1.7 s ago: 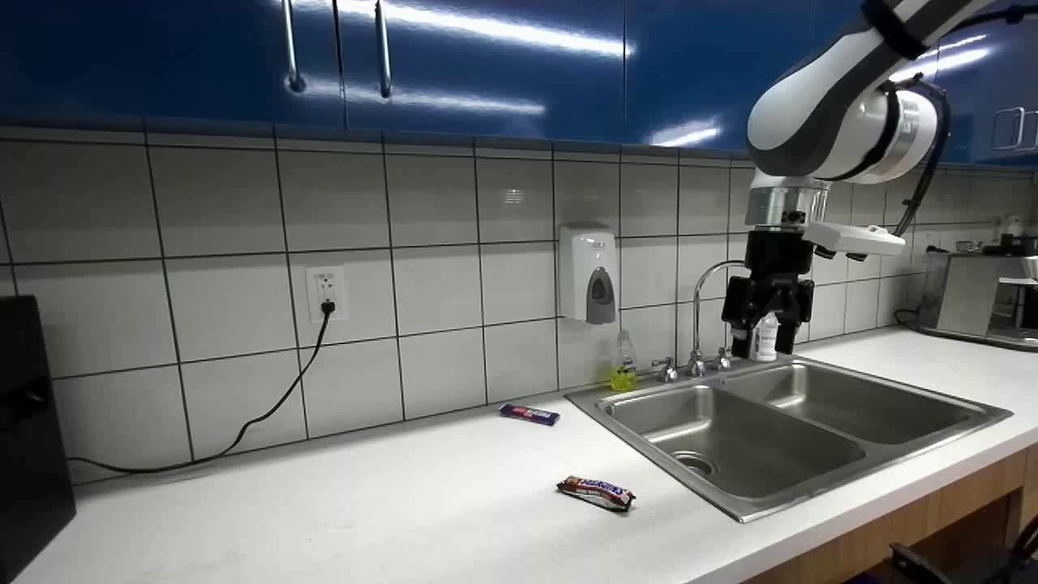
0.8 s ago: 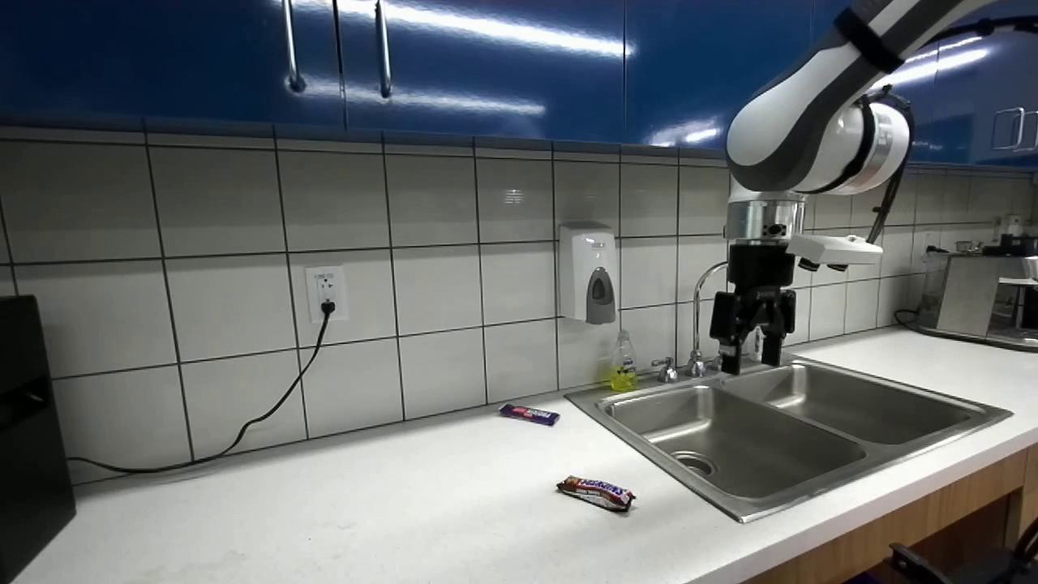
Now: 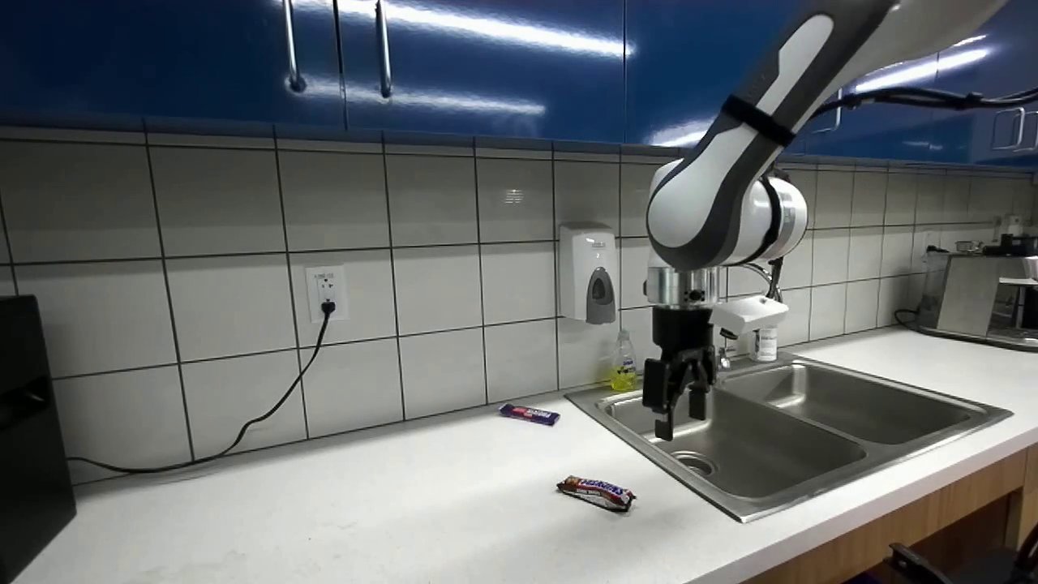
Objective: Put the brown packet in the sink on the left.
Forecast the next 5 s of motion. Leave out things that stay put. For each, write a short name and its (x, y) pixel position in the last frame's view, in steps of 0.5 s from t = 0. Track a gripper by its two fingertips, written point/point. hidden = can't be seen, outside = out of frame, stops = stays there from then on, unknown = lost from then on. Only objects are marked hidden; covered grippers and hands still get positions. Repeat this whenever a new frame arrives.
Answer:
brown candy bar packet: (595, 493) (595, 493) (595, 493) (595, 493) (596, 493) (598, 491) (599, 480) (594, 459) (610, 434) (655, 414) (699, 408)
gripper: (695, 417)/(668, 437) (646, 442)/(619, 465) (621, 461)/(592, 483) (614, 473)/(587, 496) (615, 478)/(590, 503) (610, 489)/(598, 500) (604, 486)/(600, 490) (595, 461)/(591, 464) (611, 439)/(606, 441) (661, 420)/(655, 421) (706, 412)/(700, 412)

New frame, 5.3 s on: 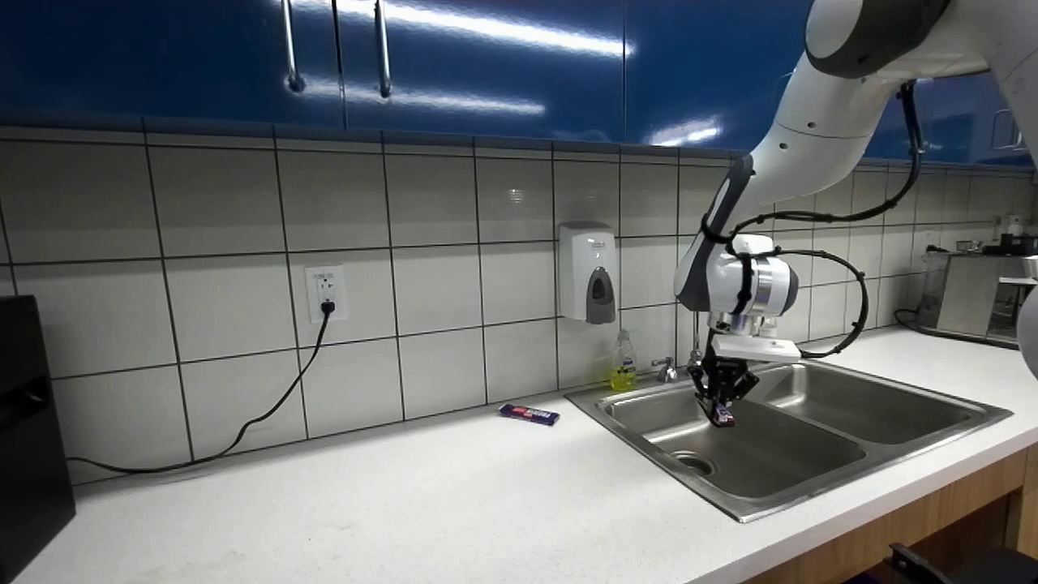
brown candy bar packet: (715, 410) (729, 431) (733, 449) (733, 459) (733, 469) (733, 477) stops
gripper: (719, 416)/(712, 416) (732, 436)/(725, 436) (735, 455)/(729, 455) (735, 473)/(729, 472) (735, 480)/(729, 479) (738, 483)/(727, 482) (749, 478)/(714, 475) (746, 461)/(706, 459) (739, 438)/(701, 441) (744, 431)/(706, 438) (753, 426)/(715, 436)

